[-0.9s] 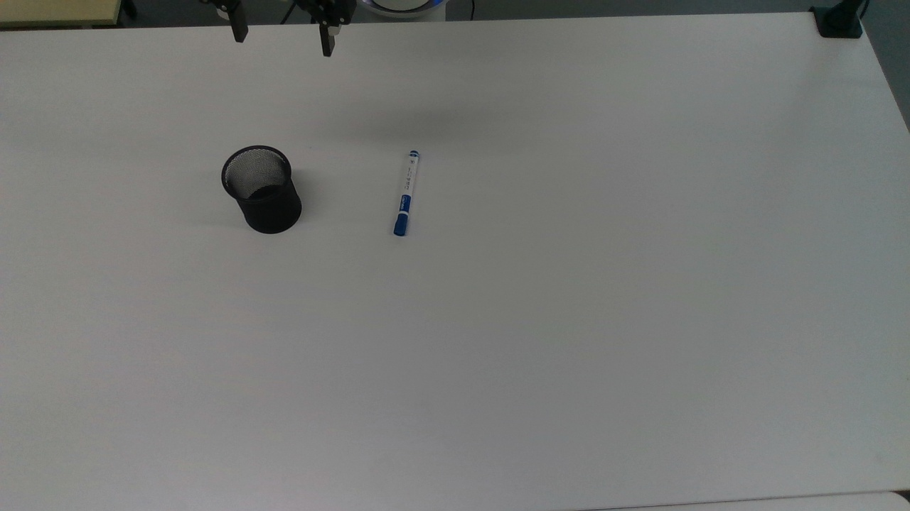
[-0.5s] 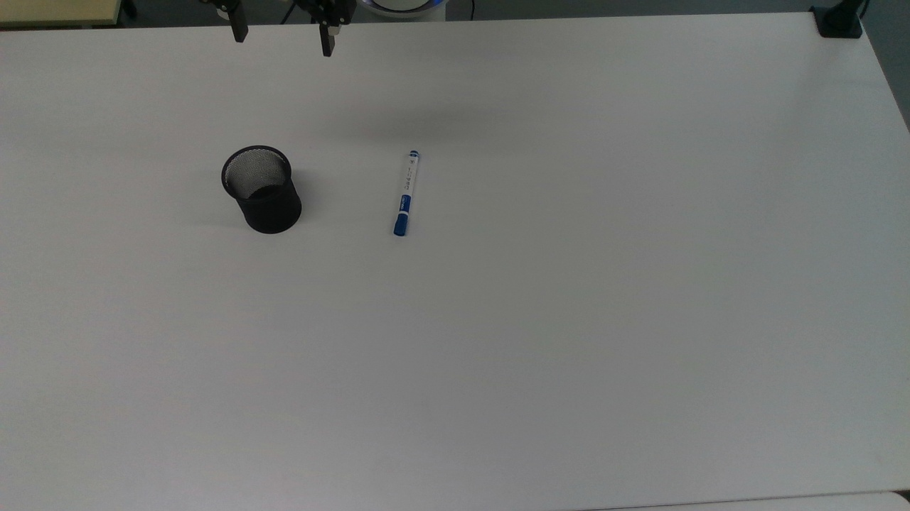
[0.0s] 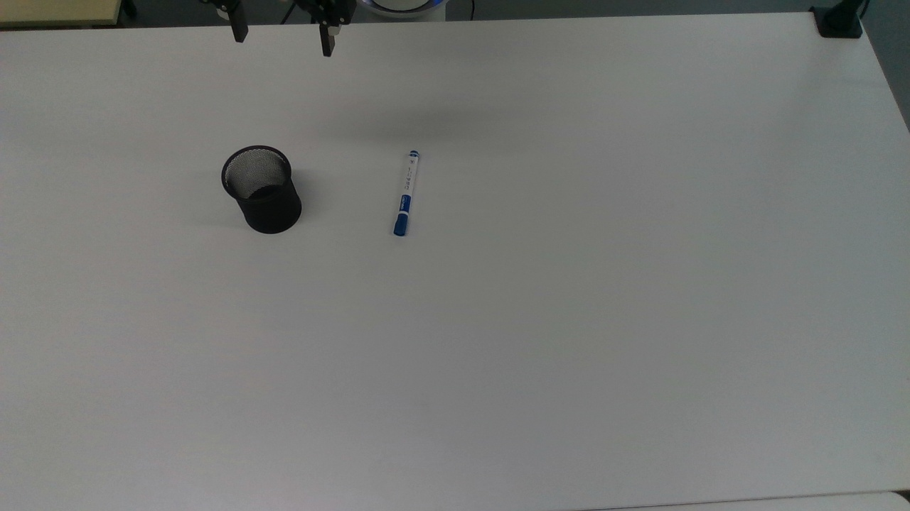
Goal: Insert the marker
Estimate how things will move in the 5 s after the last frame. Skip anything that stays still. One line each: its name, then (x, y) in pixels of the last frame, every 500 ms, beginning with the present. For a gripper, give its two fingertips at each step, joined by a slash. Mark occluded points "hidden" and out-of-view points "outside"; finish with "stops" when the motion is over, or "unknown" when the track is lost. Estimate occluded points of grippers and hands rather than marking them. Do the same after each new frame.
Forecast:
blue and white marker: (407, 193) (407, 193) (407, 193) (407, 193) (407, 193) (405, 192) (381, 177) (300, 138) (254, 147) (245, 165) (251, 178)
gripper: (245, 39)/(325, 52) (254, 48)/(334, 49) (307, 100)/(381, 98) (342, 186)/(407, 192) (362, 217)/(418, 228) (387, 232)/(403, 237) (364, 221)/(376, 224) (268, 157)/(281, 162) (216, 158)/(230, 162) (210, 181)/(224, 184) (226, 205)/(240, 208)

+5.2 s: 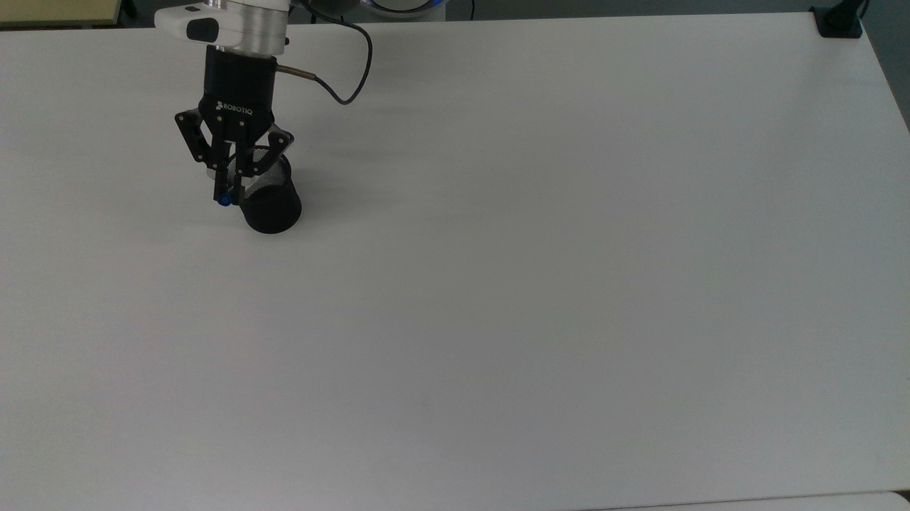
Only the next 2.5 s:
gripper: (220, 203)/(234, 207) (195, 195)/(231, 204) (168, 168)/(233, 187) (189, 115)/(255, 147) (266, 38)/(331, 66) (272, 42)/(347, 46)

